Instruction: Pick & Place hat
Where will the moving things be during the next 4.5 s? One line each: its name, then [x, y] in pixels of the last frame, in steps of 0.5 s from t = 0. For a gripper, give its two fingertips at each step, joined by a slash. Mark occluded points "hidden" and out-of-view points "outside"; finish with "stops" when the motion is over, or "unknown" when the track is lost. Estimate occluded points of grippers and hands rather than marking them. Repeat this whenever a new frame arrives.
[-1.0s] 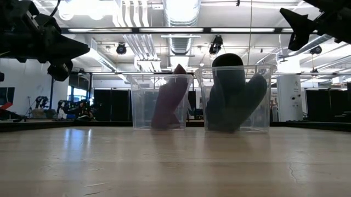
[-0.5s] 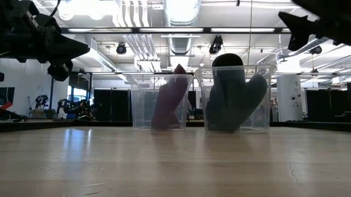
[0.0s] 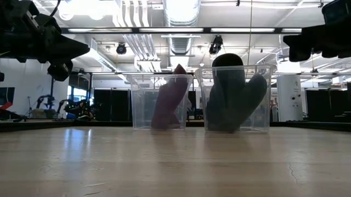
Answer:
robot's right gripper: [302, 31]/[285, 38] [294, 35]/[280, 43] [284, 44]/[274, 50] stops

